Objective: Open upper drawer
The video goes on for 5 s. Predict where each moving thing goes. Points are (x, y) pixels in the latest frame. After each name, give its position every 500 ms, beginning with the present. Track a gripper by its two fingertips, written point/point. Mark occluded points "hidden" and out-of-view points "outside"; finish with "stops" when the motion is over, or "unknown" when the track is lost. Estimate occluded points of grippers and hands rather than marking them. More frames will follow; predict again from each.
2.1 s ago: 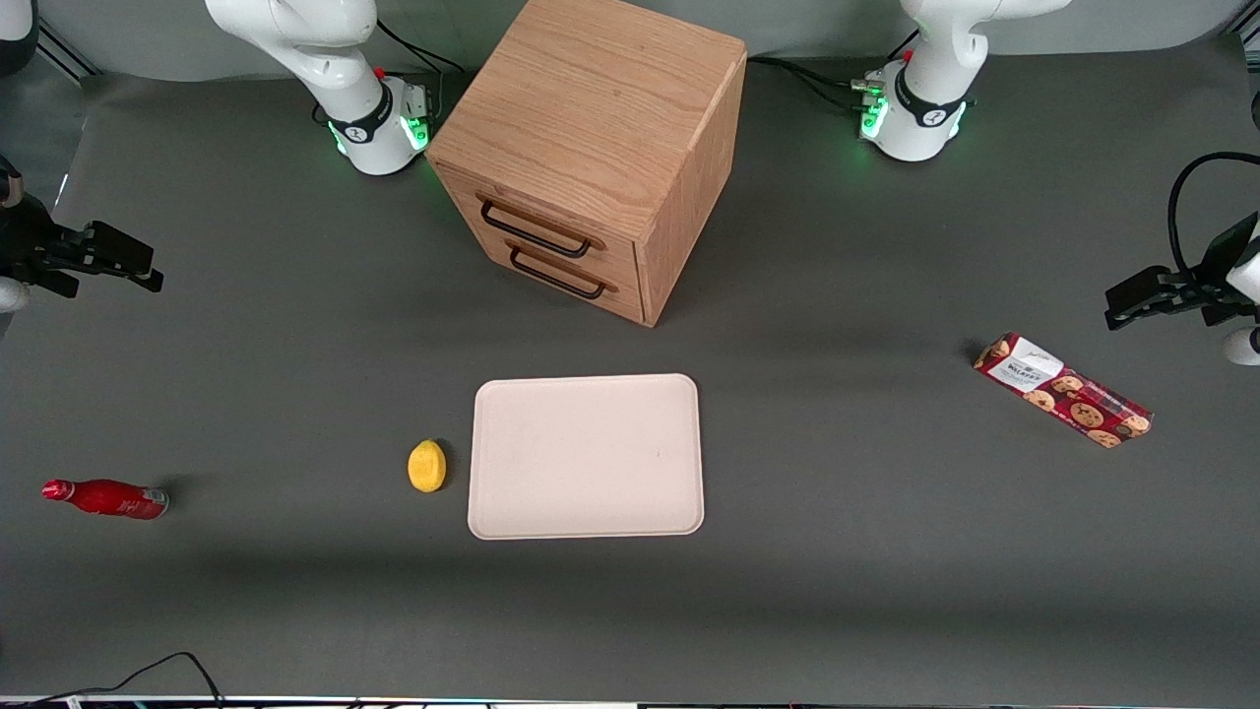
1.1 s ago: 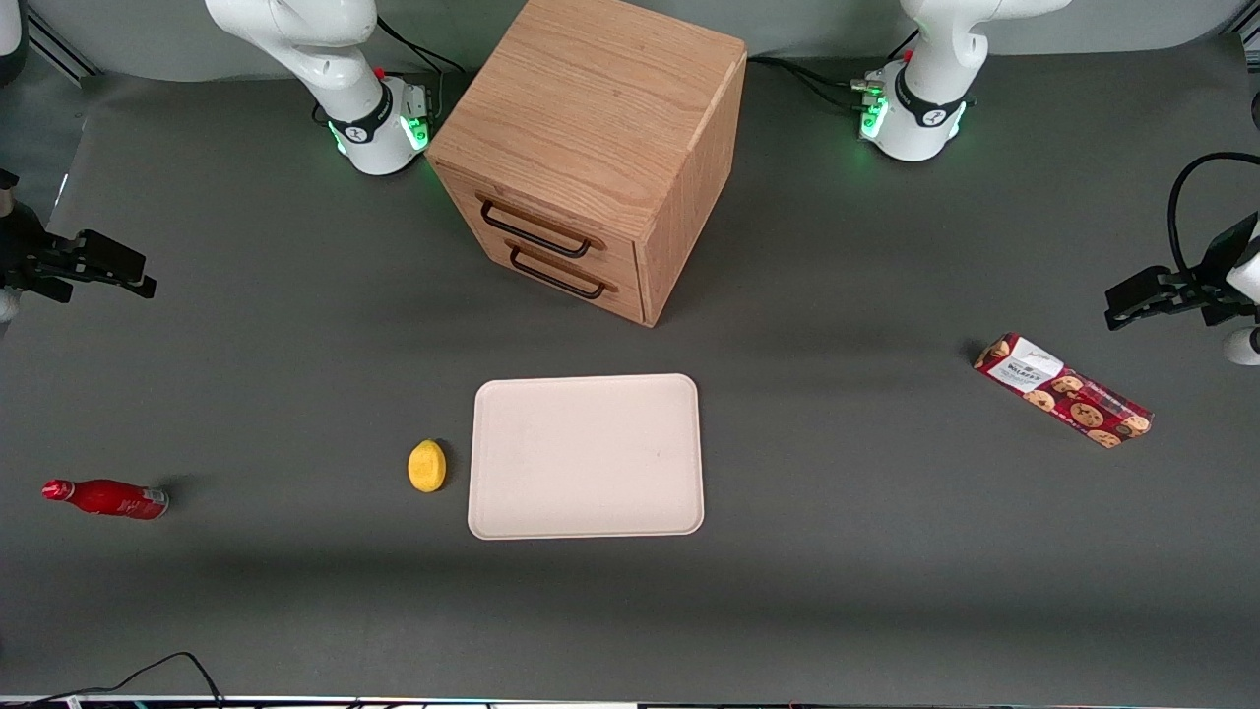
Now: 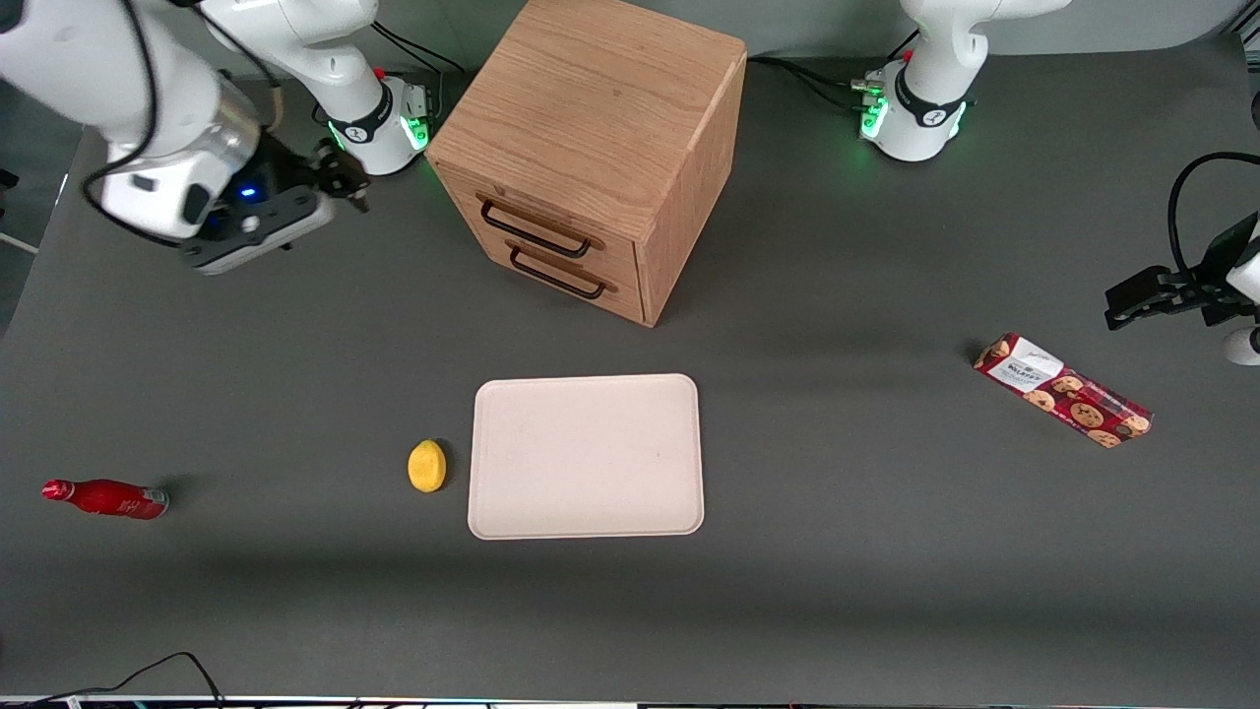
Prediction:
gripper: (290, 242)/(361, 208) (390, 222)/(449, 178) (457, 199)/(510, 149) (462, 231)/(503, 175) (474, 268)/(516, 218) (486, 279)/(524, 230) (495, 278)/(531, 230) (504, 277)/(538, 230) (494, 281)/(529, 234) stops

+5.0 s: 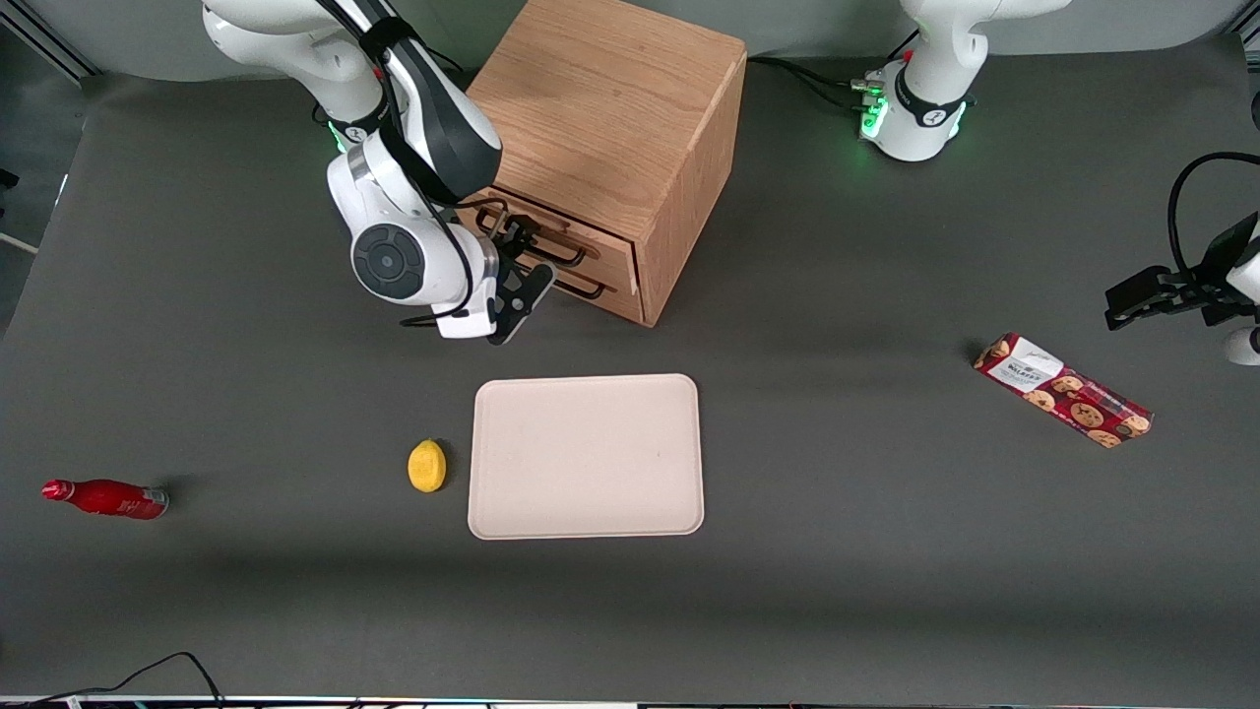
wooden upper drawer with black handle: (575, 152) (567, 168) (557, 186) (547, 207) (539, 223) (531, 237) (523, 252) (515, 266) (507, 280) (502, 290) (498, 297)
gripper: (496, 287)/(530, 241) (495, 305)/(530, 259) (483, 326)/(518, 279) (477, 346)/(511, 299) (471, 368)/(505, 320) (461, 389)/(494, 340) (452, 405)/(485, 356) (441, 419)/(474, 369) (431, 436)/(464, 386) (429, 441)/(460, 390) (420, 455)/(450, 403)

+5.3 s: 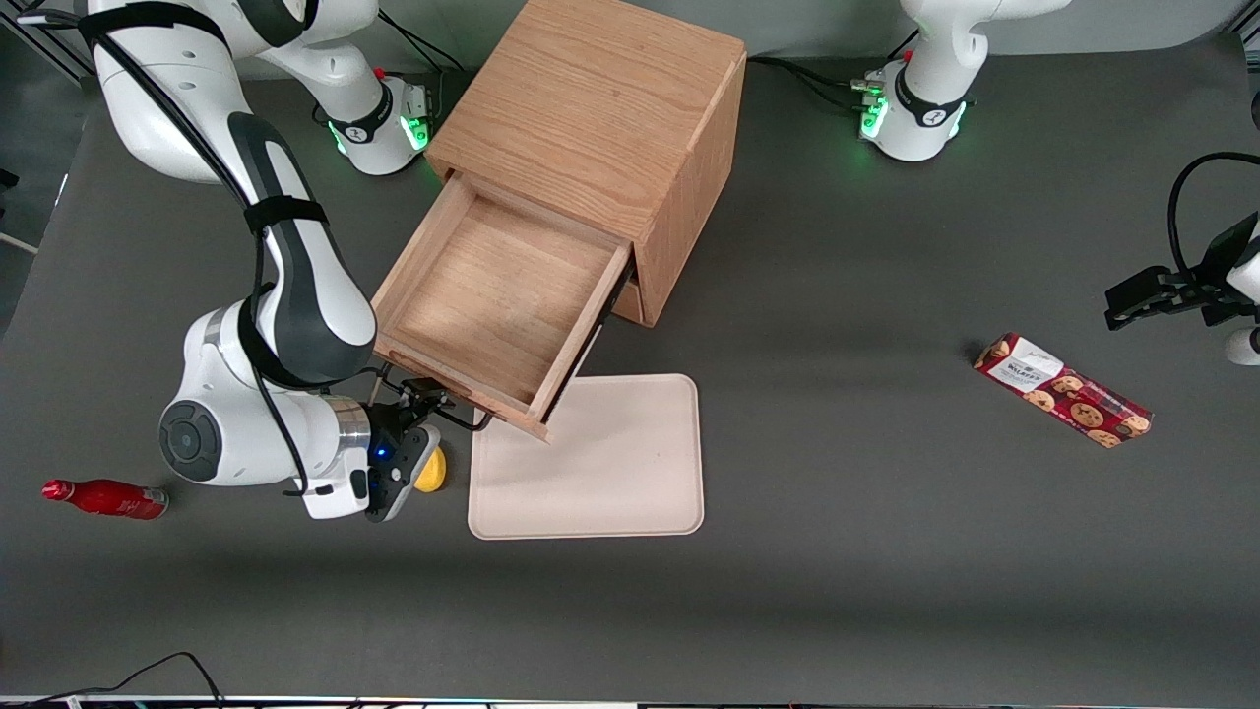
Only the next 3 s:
gripper: (417, 458)/(448, 407) (414, 459)/(445, 406) (398, 448)/(430, 391) (327, 386)/(375, 331) (230, 315)/(304, 292) (192, 301)/(265, 288) (155, 306)/(229, 298)

